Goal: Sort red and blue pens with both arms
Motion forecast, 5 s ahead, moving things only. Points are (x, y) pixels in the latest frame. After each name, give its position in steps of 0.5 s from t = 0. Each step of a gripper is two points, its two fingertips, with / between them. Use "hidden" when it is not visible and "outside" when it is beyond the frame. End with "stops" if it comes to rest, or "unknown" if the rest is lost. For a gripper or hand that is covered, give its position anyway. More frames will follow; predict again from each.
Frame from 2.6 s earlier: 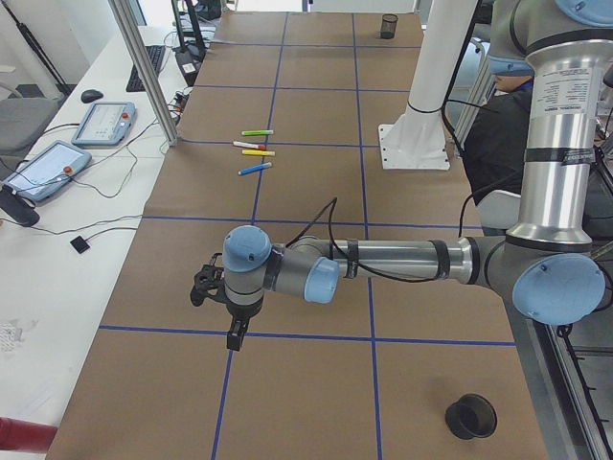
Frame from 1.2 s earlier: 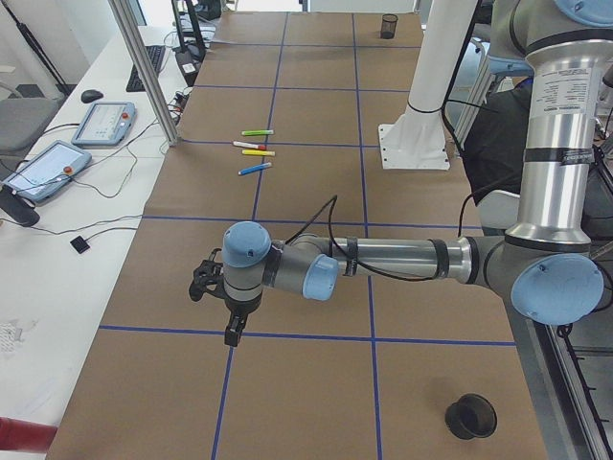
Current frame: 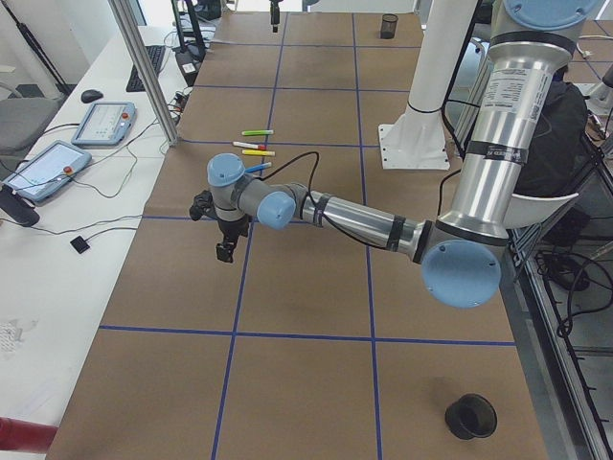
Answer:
robot's left gripper: (230, 259)/(244, 236) (225, 228)/(240, 208) (222, 222)/(237, 202) stops
robot's right gripper: (275, 36)/(273, 29) (276, 63)/(272, 56) (267, 98)/(262, 88) (262, 133)/(255, 121) (265, 152)/(258, 141) (269, 163)/(262, 151) (268, 167)/(262, 157) (267, 169)/(263, 161) (267, 169)/(263, 163) stops

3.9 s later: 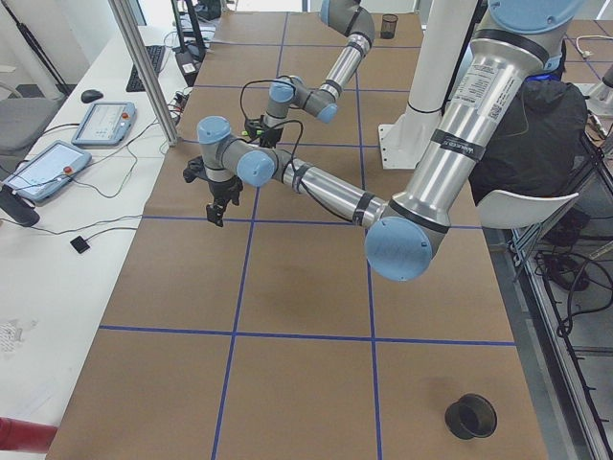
robot's left gripper: (220, 226)/(235, 206) (220, 226)/(235, 206) (220, 226)/(235, 207) (220, 226)/(235, 207) (220, 209)/(233, 190) (226, 174)/(235, 156) (237, 143)/(244, 127) (251, 141)/(257, 128) (255, 146)/(259, 136) (258, 148)/(261, 140) (258, 149)/(262, 142)
robot's right gripper: (267, 169)/(263, 163) (268, 170)/(265, 164) (268, 170)/(266, 166) (265, 168)/(264, 165) (250, 149)/(249, 146) (234, 110)/(234, 108) (231, 88)/(232, 87) stops

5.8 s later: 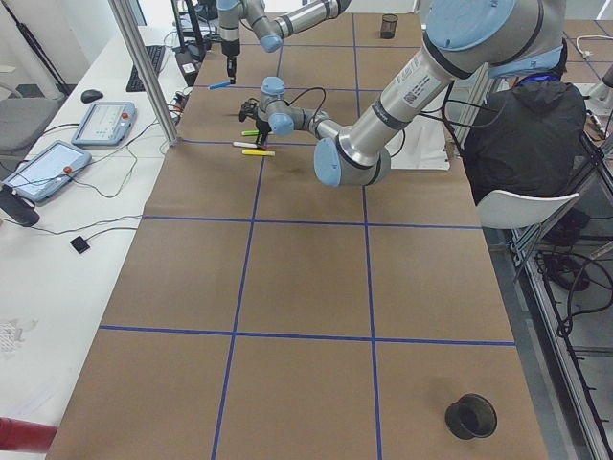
blue pen: (222, 84) (224, 80) (225, 76) (231, 51) (237, 20) (260, 14) (284, 9) (296, 7) hidden hidden hidden
white pen with red cap: (249, 146) (248, 137) (246, 129) (235, 141) (222, 157) (229, 215) (236, 275) (267, 319) (323, 345) (379, 371) (423, 382)
robot's left gripper: (259, 150)/(261, 146) (259, 149)/(260, 146) (257, 132)/(258, 129) (249, 140)/(250, 136) (237, 155)/(237, 151) (246, 205)/(246, 200) (255, 279)/(256, 273) (277, 348)/(279, 341) (332, 382)/(334, 375) (392, 387)/(392, 379) (442, 375)/(440, 366)
robot's right gripper: (234, 86)/(234, 84) (234, 86)/(234, 84) (235, 80)/(236, 78) (242, 60)/(243, 58) (246, 25)/(247, 23) (270, 7)/(270, 5) (298, 6)/(298, 4) (313, 4)/(313, 2) outside outside outside

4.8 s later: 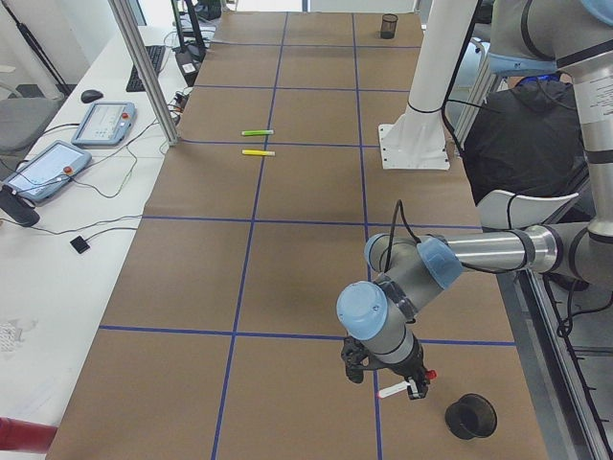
white pen with red cap: (407, 384) (440, 380) (471, 381) (497, 394) (504, 400) (504, 404) (505, 407) hidden hidden (481, 414) (480, 414)
robot's left gripper: (423, 384)/(421, 375) (460, 371)/(457, 363) (498, 379)/(493, 371) (518, 390)/(512, 382) (522, 394)/(517, 386) (525, 401)/(519, 393) (525, 405)/(519, 397) (523, 413)/(513, 399) (516, 424)/(496, 394) (462, 439)/(441, 391) (400, 425)/(387, 376)

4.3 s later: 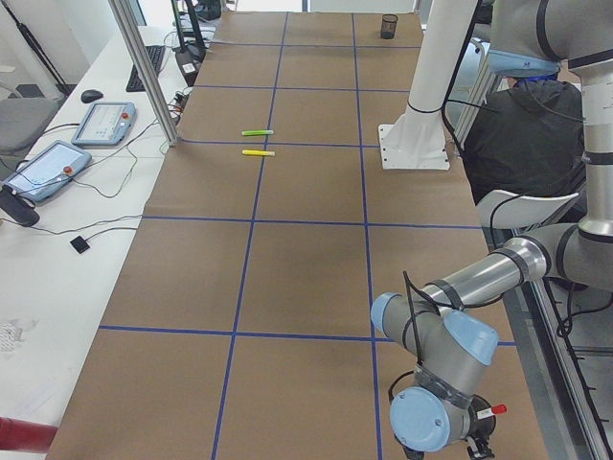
blue pen: hidden hidden hidden hidden (390, 4) (391, 8) (391, 14) (391, 20) (391, 25) stops
robot's left gripper: (485, 438)/(461, 392) (414, 431)/(398, 382) (381, 408)/(371, 360) (374, 396)/(366, 348) (376, 395)/(368, 347) (379, 394)/(371, 346) (382, 393)/(373, 346) (383, 392)/(374, 345) (381, 392)/(373, 345) (365, 386)/(362, 339) (315, 381)/(321, 337)
robot's right gripper: outside outside outside outside outside outside (395, 0)/outside (394, 3)/(396, 1) (383, 5)/(387, 0) outside outside

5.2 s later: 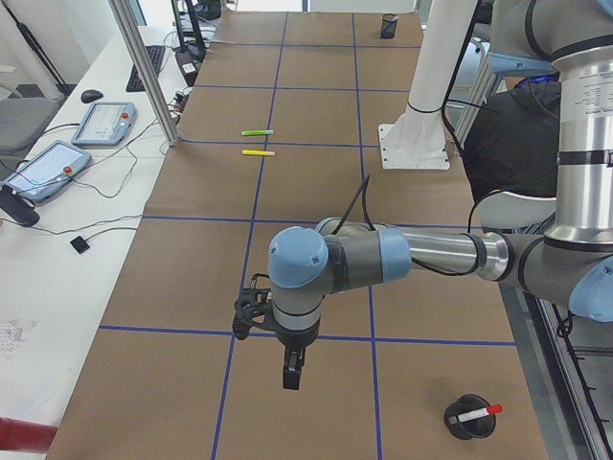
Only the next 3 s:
robot's left gripper: (295, 382)/(301, 339) (255, 346)/(262, 312) (246, 325)/(257, 294) (253, 333)/(262, 302) (258, 334)/(267, 302) (261, 322)/(270, 289) (260, 327)/(268, 294)
robot's right gripper: outside (296, 4)/outside (290, 6)/(292, 0) (288, 4)/outside (291, 4)/outside stops

